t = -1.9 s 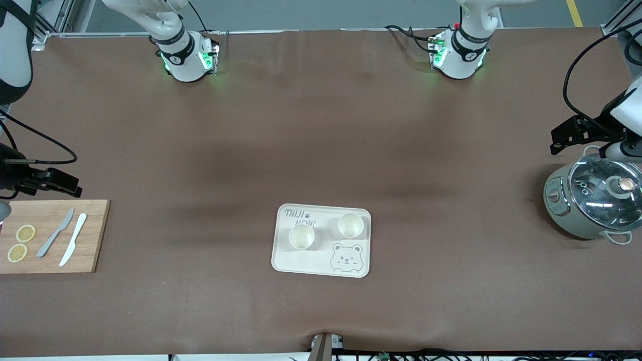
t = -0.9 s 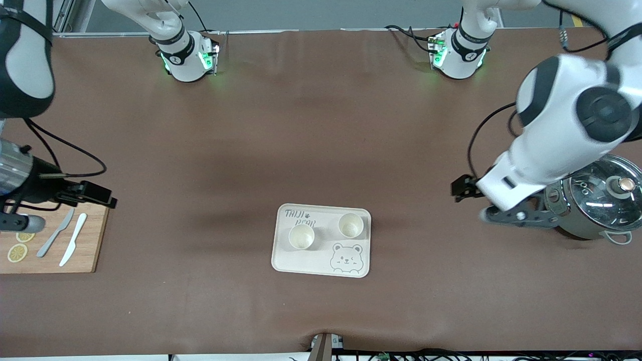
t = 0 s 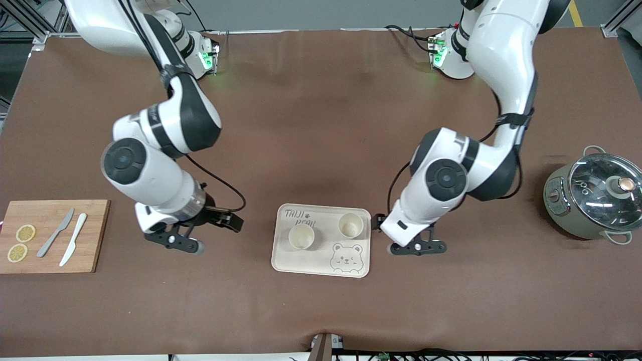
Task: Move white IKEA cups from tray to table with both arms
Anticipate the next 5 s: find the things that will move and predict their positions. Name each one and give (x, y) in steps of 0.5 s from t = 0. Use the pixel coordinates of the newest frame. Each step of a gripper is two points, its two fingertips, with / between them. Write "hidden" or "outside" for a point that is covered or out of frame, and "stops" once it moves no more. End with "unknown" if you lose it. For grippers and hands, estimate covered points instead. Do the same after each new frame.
white cup: (302, 237) (302, 237) (302, 237) (302, 237) (302, 237) (302, 237) (301, 236) (298, 237) (282, 238) (248, 237) (214, 236)
white cup: (350, 225) (350, 225) (350, 225) (350, 225) (350, 225) (350, 225) (351, 226) (353, 228) (361, 223) (383, 211) (406, 198)
robot's left gripper: (379, 229)/(410, 228) (358, 231)/(387, 228) (357, 231)/(386, 227) (355, 230)/(383, 225) (351, 230)/(378, 226) (350, 231)/(377, 226) (353, 231)/(372, 226) (362, 229)/(363, 229) (362, 230)/(363, 230) (380, 215)/(381, 215) (418, 200)/(419, 200)
robot's right gripper: (207, 221)/(238, 229) (250, 220)/(278, 229) (262, 224)/(289, 232) (270, 227)/(296, 235) (278, 228)/(304, 235) (280, 230)/(302, 236) (289, 234)/(292, 235) (290, 234)/(291, 235) (278, 240)/(279, 240) (243, 242)/(244, 243) (205, 237)/(206, 237)

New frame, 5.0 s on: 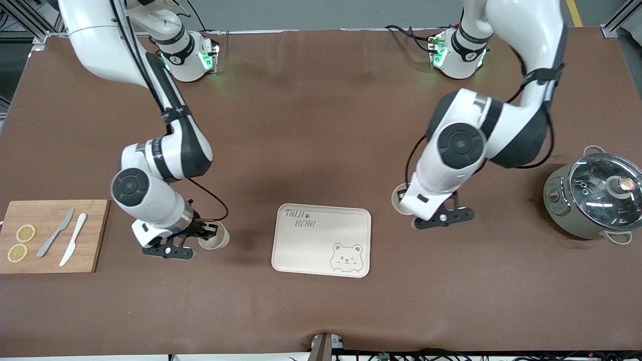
white cup: (215, 236) (180, 233) (154, 232) (154, 232) (158, 233) stops
white cup: (404, 199) (446, 184) (476, 172) (480, 174) (479, 181) (472, 187) stops
robot's left gripper: (417, 201)/(418, 201) (463, 187)/(465, 187) (484, 177)/(485, 177) (489, 179)/(490, 179) (484, 187)/(485, 187) (478, 191)/(479, 191) (475, 191)/(482, 191) (469, 190)/(493, 192) (474, 186)/(501, 189) (489, 179)/(518, 183) (522, 181)/(557, 186)
robot's right gripper: (206, 237)/(207, 237) (163, 236)/(164, 236) (142, 235)/(143, 235) (148, 236)/(149, 236) (151, 237)/(152, 237) (154, 237)/(155, 237) (153, 238)/(157, 237) (141, 239)/(164, 235) (135, 242)/(161, 237) (115, 241)/(143, 234) (92, 231)/(122, 223)

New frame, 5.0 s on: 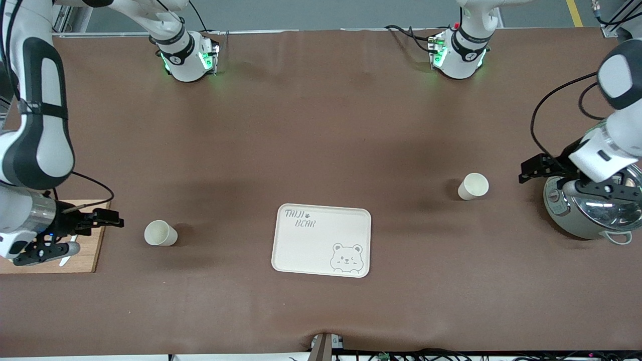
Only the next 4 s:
robot's left gripper: (521, 181)/(556, 186) (517, 175)/(554, 180) (523, 161)/(563, 166) (527, 157)/(571, 164) (527, 151)/(570, 157) (529, 150)/(570, 156) (531, 148)/(571, 152) stops
robot's right gripper: (92, 232)/(122, 224) (79, 212)/(111, 208) (87, 204)/(122, 204) stops

